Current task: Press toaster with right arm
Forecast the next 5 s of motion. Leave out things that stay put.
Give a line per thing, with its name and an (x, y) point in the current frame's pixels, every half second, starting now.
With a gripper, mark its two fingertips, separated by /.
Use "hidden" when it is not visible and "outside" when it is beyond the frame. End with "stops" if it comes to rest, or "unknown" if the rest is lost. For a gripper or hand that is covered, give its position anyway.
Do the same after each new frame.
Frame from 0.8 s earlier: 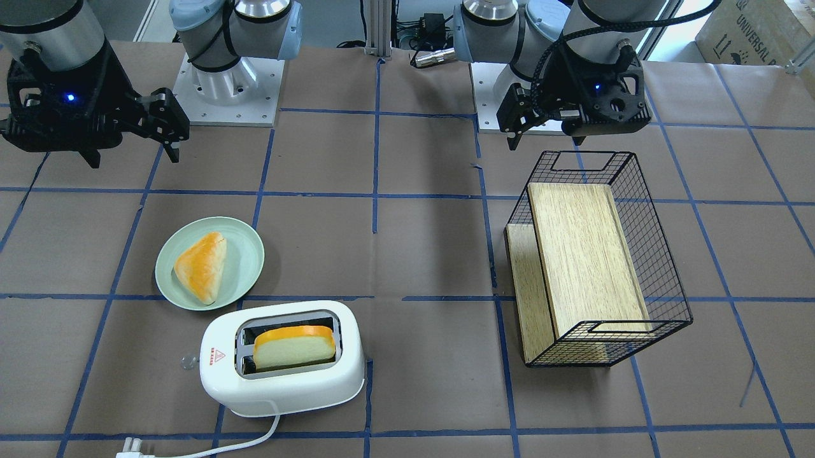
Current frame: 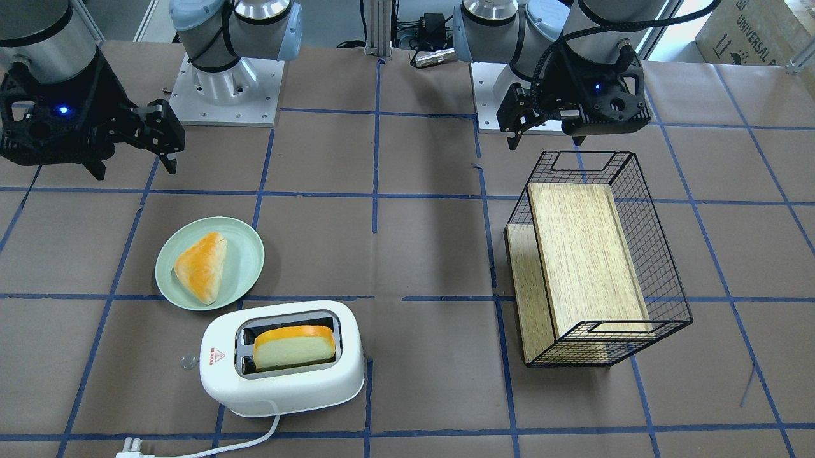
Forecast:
robot's right gripper: (172, 171)/(104, 178) (134, 234)/(101, 245) (132, 311)/(132, 311) (156, 364)/(156, 364) (175, 370)/(174, 370) (187, 366)/(187, 367) (192, 360)/(191, 360) (194, 361)/(194, 361) (198, 364)/(198, 364) stops

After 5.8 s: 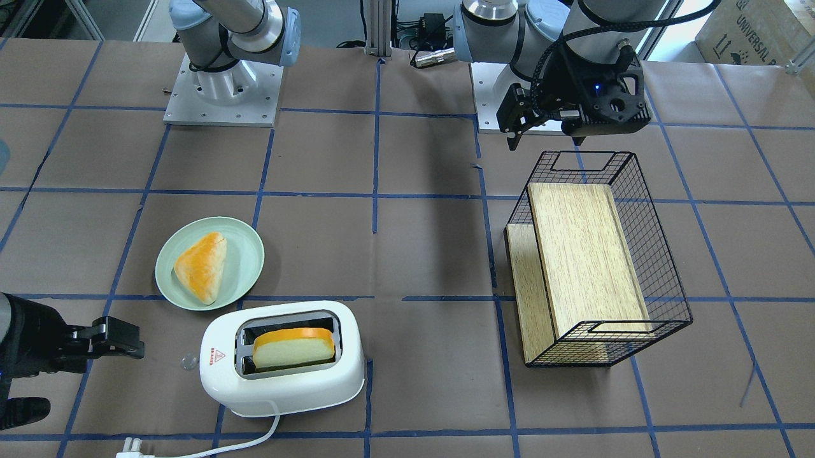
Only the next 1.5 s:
robot's right gripper: (139, 351)/(86, 364) (148, 283)/(66, 301) (170, 189)/(94, 197) (184, 157)/(113, 164)

